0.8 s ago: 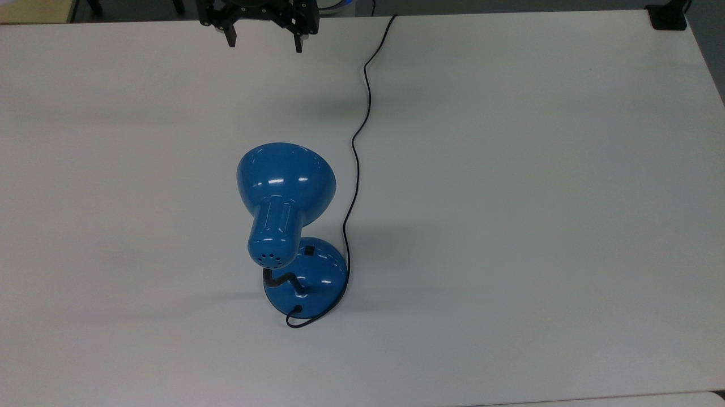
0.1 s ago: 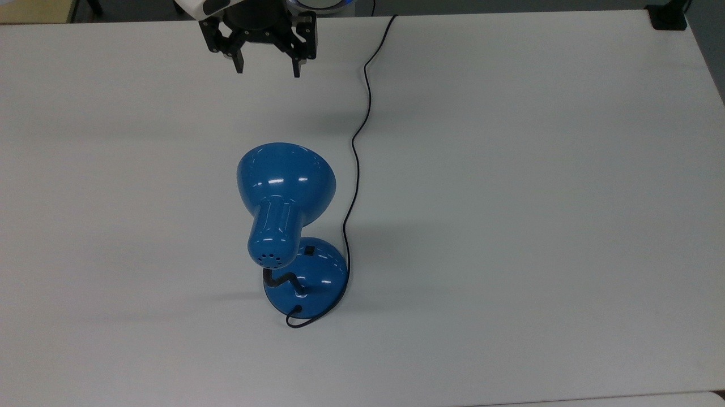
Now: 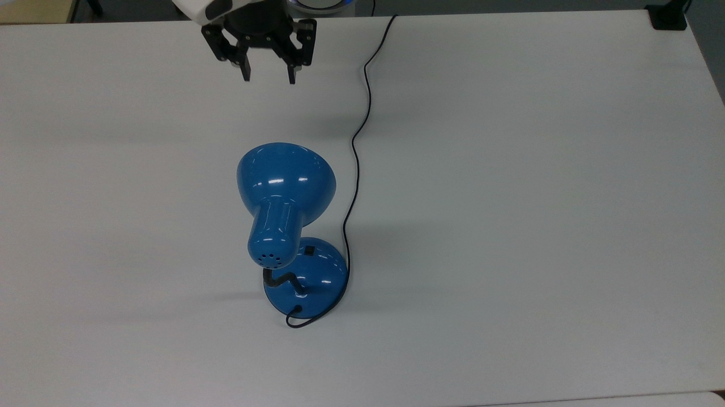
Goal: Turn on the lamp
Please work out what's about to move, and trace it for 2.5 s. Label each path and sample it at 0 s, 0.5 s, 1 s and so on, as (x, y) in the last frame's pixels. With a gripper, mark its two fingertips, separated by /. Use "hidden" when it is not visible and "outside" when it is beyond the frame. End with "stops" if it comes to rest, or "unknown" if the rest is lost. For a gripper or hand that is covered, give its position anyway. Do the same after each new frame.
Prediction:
gripper: (251, 78)/(292, 81) (299, 164)/(299, 164) (313, 221)/(313, 221) (315, 243)/(315, 243) (316, 260)/(316, 260) (313, 256)/(314, 256)

